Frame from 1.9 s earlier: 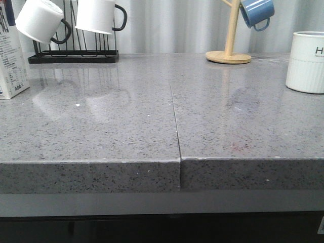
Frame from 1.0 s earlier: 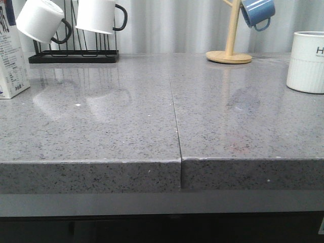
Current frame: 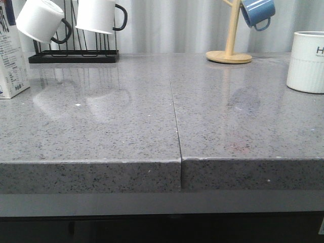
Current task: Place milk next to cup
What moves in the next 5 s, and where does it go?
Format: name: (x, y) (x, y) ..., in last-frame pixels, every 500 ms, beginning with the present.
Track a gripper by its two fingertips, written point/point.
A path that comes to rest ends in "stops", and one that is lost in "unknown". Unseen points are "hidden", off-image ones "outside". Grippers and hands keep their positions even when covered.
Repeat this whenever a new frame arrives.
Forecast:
white HOME mug: (311, 62) (311, 62) (311, 62) (308, 59) (304, 53) (258, 52) (212, 51) (174, 53) (169, 61) (166, 62) (164, 62)
robot's right gripper: outside outside outside outside outside (290, 31)/(292, 31) (230, 17)/(232, 17) (197, 50)/(198, 50) (193, 59)/(195, 59) (183, 62)/(202, 62) (190, 59)/(212, 59)

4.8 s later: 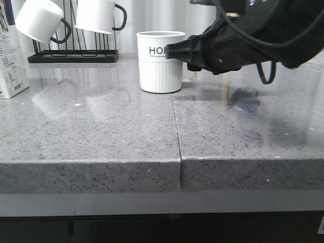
robot's right gripper: (187, 59)/(208, 59) (198, 45)/(222, 46) (308, 2)/outside outside outside outside outside stops

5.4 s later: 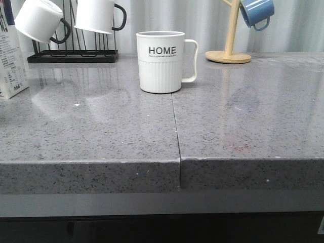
blue and white milk carton: (5, 49) (5, 49) (5, 49) (6, 46) (16, 41) (63, 30) (94, 41) (100, 42) (103, 44) stops
robot's left gripper: outside outside/(10, 63) outside/(30, 56) (14, 58)/(43, 54) (24, 49)/(42, 46) (91, 27)/(107, 24) (131, 35)/(147, 31) (130, 44)/(146, 41) (126, 42)/(151, 37) (112, 35)/(151, 28) (109, 44)/(151, 37)

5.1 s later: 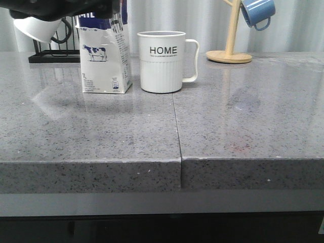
robot's left gripper: (104, 44)/(147, 36) (22, 3)/outside outside outside outside outside outside outside outside stops

